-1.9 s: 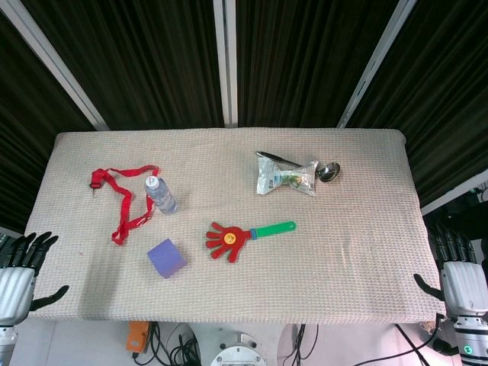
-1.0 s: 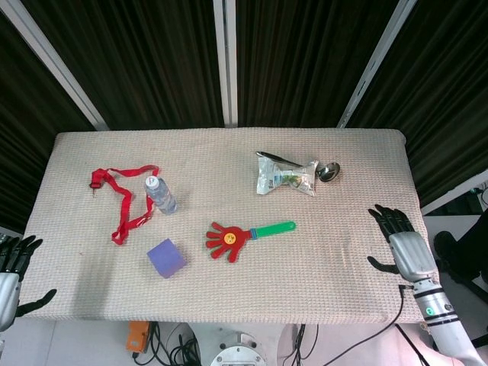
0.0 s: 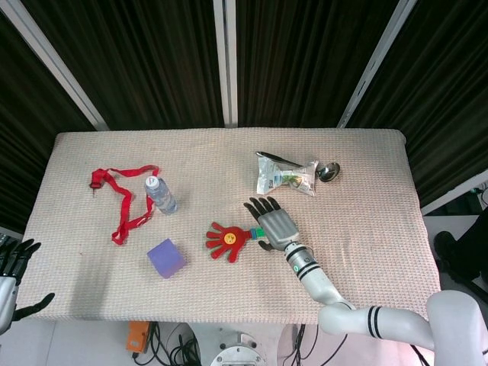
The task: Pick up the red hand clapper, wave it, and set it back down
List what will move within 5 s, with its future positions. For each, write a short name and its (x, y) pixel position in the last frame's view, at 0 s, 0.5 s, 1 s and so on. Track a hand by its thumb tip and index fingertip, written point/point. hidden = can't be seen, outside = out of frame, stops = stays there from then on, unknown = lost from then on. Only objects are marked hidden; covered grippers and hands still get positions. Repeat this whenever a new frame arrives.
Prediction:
red hand clapper with green handle: (245, 237) (245, 237) (245, 237) (244, 236) (243, 233) (246, 228) (256, 210) (271, 191) (268, 196) (268, 221) (281, 188)
right robot hand: (259, 242)/(244, 204) (253, 242)/(242, 217) (249, 241)/(242, 227) (247, 239)/(243, 228) (246, 237)/(241, 226) (249, 231)/(246, 220) (259, 216)/(259, 203) (273, 202)/(276, 187) (273, 205)/(273, 190) (272, 225)/(268, 213) (287, 206)/(286, 185)

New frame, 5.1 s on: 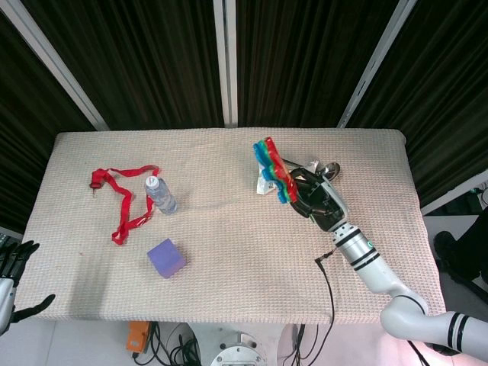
red hand clapper with green handle: (284, 178) (313, 164) (297, 198) (321, 193) (317, 179) (367, 149) (326, 179) (316, 192) (285, 193) (262, 207) (265, 221)
right robot hand: (291, 201)/(291, 177) (303, 194)/(307, 177) (302, 204)/(299, 189) (320, 200)/(315, 185) (317, 191)/(319, 177) (343, 180)/(349, 170) (325, 189)/(326, 175) (316, 197)/(316, 185) (290, 202)/(292, 188) (266, 214)/(267, 201) (265, 225)/(262, 213)

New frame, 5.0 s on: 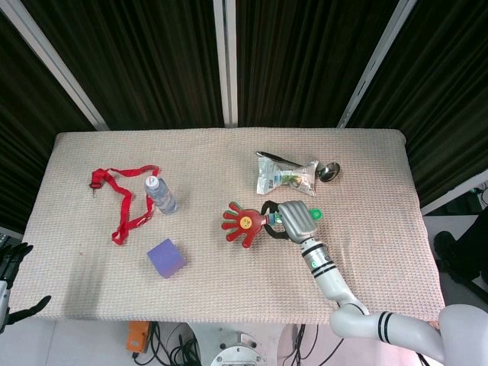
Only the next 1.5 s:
red hand clapper with green handle: (265, 221) (245, 222) (235, 226) (235, 230)
right robot hand: (265, 225)/(262, 213) (246, 226)/(245, 215) (237, 231)/(237, 205) (237, 236)/(240, 187)

